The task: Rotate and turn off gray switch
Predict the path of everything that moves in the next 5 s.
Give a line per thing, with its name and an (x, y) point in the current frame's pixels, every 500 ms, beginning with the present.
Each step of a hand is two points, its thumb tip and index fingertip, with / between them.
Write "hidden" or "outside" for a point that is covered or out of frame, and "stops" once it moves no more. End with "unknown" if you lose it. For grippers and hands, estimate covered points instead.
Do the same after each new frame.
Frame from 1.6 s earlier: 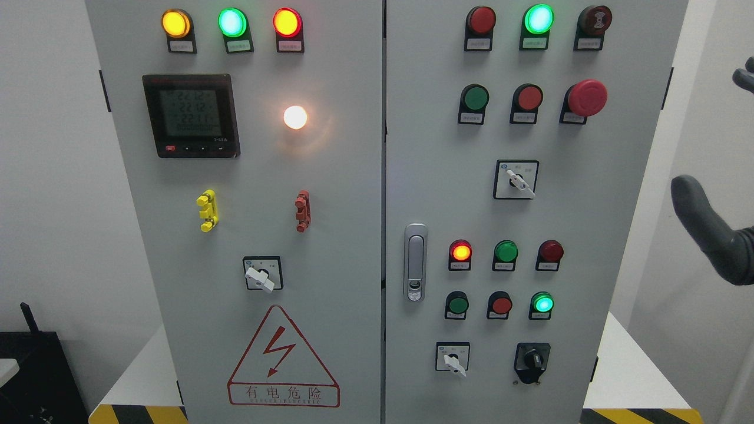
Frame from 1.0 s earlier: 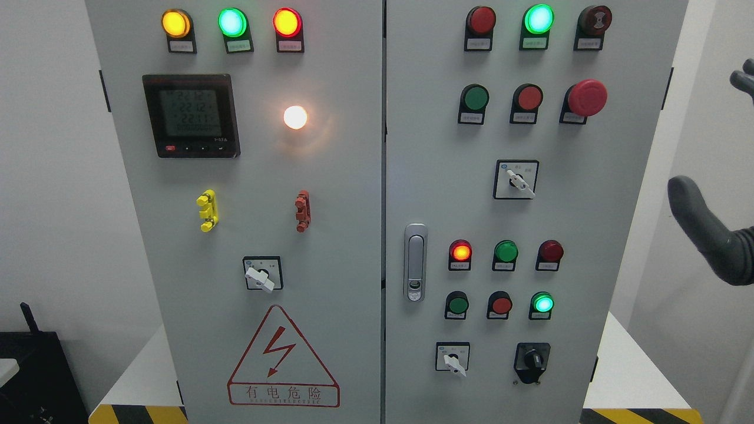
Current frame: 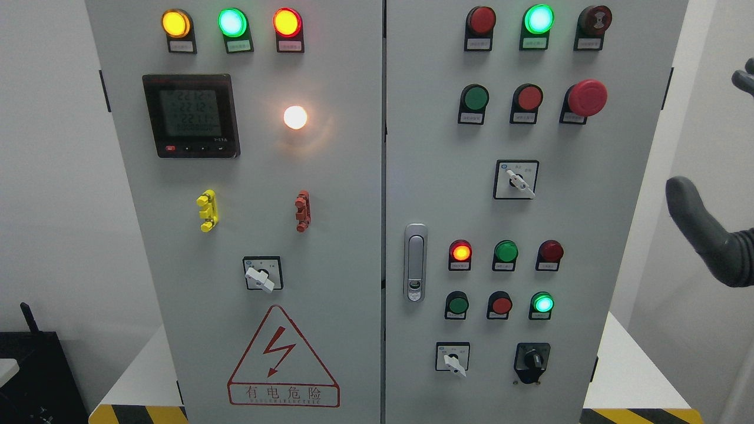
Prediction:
gray five-fingered robot hand: (676, 183)/(734, 78) (654, 196)/(702, 104) (631, 210)/(670, 130) (604, 222)/(631, 167) (573, 224)/(599, 193) (542, 220)/(573, 215) (523, 213)/(560, 200) (517, 209)/(555, 196) (517, 204)/(554, 196) (519, 197)/(555, 194) (509, 193)/(543, 194)

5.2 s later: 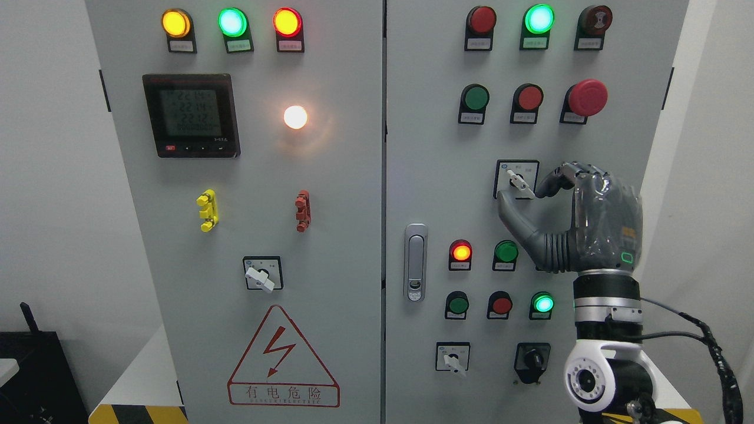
gray five-fingered robot hand: (503, 193)/(537, 194) (497, 191)/(533, 194) (496, 191)/(531, 194) (497, 188)/(529, 192) (499, 185)/(528, 189) (500, 183)/(529, 188) (503, 181)/(530, 190) (504, 180)/(531, 191) (507, 177)/(531, 191) stops

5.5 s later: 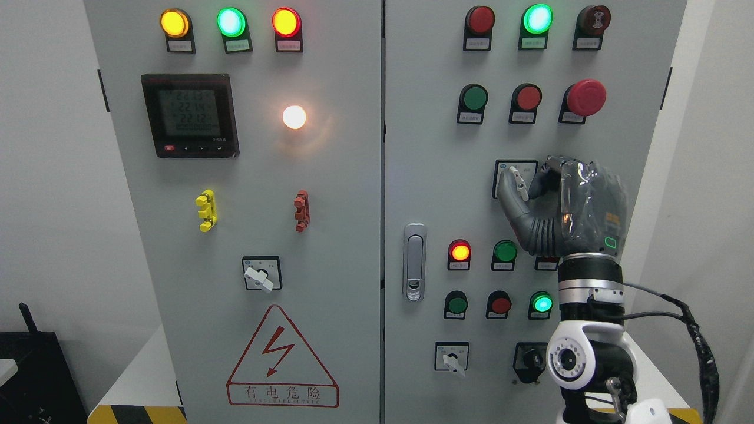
gray five-fingered robot hand: (507, 173)/(529, 194) (505, 173)/(527, 194) (504, 172)/(526, 195) (505, 173)/(525, 196) (510, 172)/(528, 197) (517, 169)/(534, 197) (519, 182)/(537, 197) (519, 207)/(539, 198) (520, 229)/(545, 188) (524, 248)/(558, 179) (525, 261)/(569, 179)

